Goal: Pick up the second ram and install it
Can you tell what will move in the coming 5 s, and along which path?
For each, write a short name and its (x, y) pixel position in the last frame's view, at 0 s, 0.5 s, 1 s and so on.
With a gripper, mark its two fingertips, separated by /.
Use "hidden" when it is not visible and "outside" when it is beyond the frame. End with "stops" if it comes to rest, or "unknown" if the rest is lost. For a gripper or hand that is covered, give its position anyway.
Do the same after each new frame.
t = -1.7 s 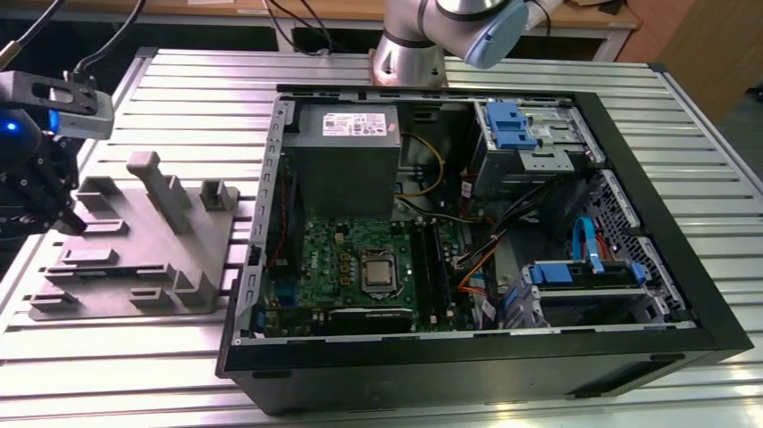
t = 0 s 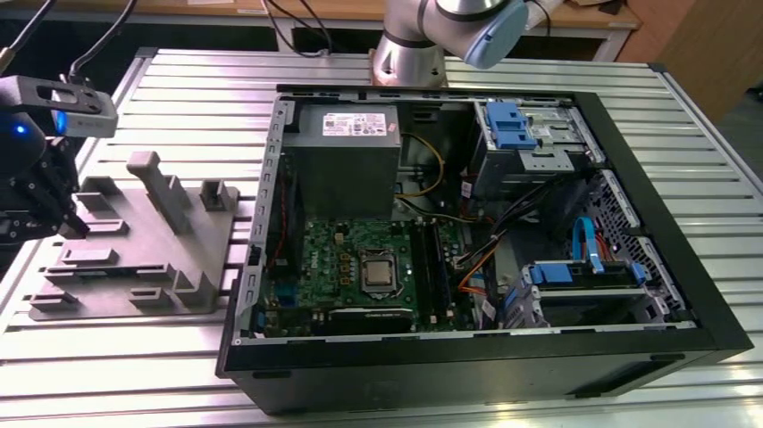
gripper: (80, 235)/(79, 236) (81, 237)/(81, 237) (83, 239)/(83, 239) (86, 242)/(86, 242) (88, 244)/(88, 244) (88, 246)/(88, 246) (86, 248)/(86, 248) (88, 250)/(88, 250) (89, 251)/(89, 251) (91, 254)/(91, 254) (94, 256)/(94, 256)

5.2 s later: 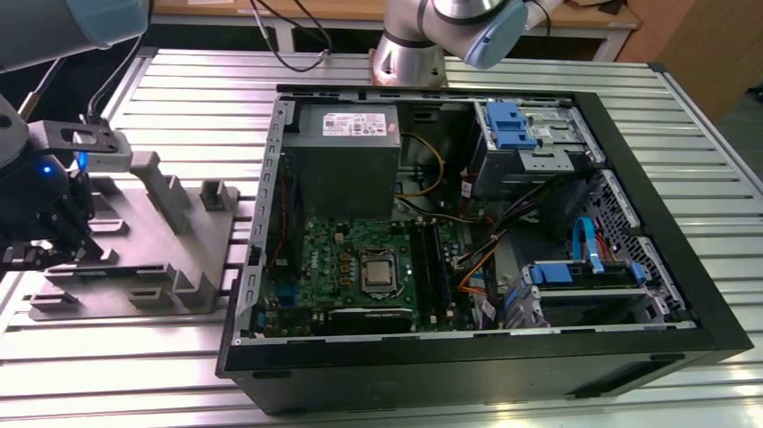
gripper: (94, 257)/(93, 257) (94, 258)/(94, 259) (96, 260)/(96, 260) (96, 261)/(96, 261) (98, 263)/(98, 263) (98, 264)/(98, 264) (98, 265)/(98, 265) (99, 263)/(98, 266) (102, 258)/(96, 272) (104, 257)/(96, 276) (105, 259)/(98, 278)

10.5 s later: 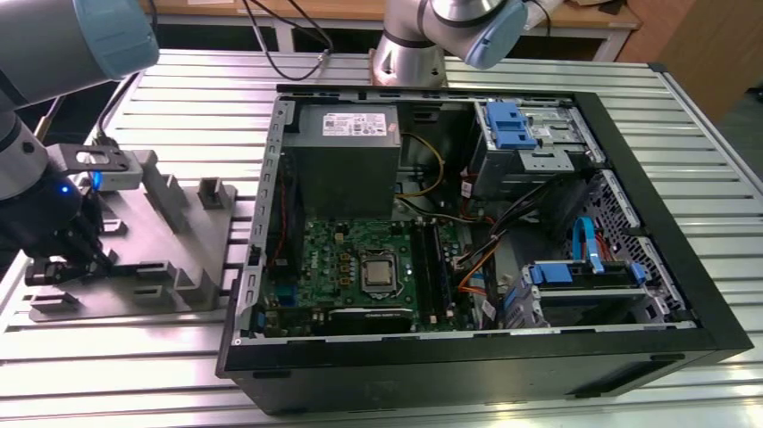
RAM stick: (106, 271) (106, 271) (106, 271) (106, 271) (106, 271) (102, 269) (98, 267) (97, 266) (96, 266) (95, 265) (91, 260)
gripper: (105, 269)/(104, 271) (105, 269)/(104, 270) (105, 269)/(104, 270) (105, 269)/(104, 270) (105, 269)/(104, 270) (103, 267)/(102, 268) (99, 263)/(99, 265) (99, 263)/(98, 265) (99, 263)/(98, 265) (98, 263)/(98, 264) (94, 258)/(93, 260)

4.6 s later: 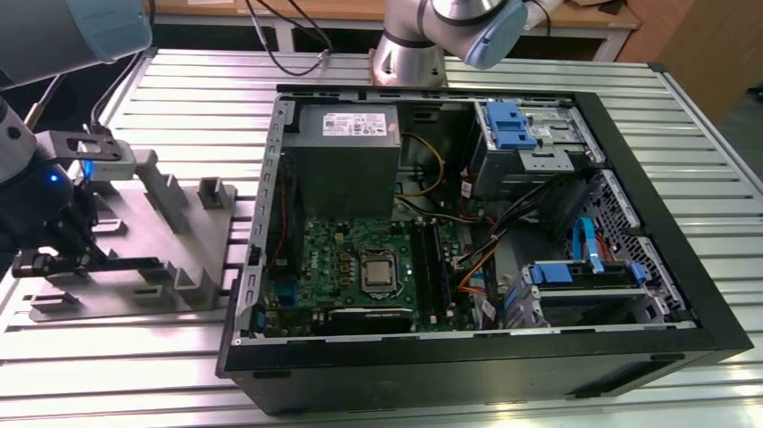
RAM stick: (95, 265) (90, 258) (84, 251) (78, 245) (73, 238) (65, 229) (57, 221) (49, 213) (41, 205) (34, 197) (26, 188)
gripper: (98, 262)/(97, 263) (93, 257)/(92, 259) (86, 251)/(85, 252) (77, 243)/(77, 244) (69, 235)/(68, 236) (59, 226)/(59, 227) (50, 217)/(49, 218) (42, 209)/(42, 211) (34, 201)/(33, 203) (26, 193)/(25, 194) (16, 183)/(15, 184)

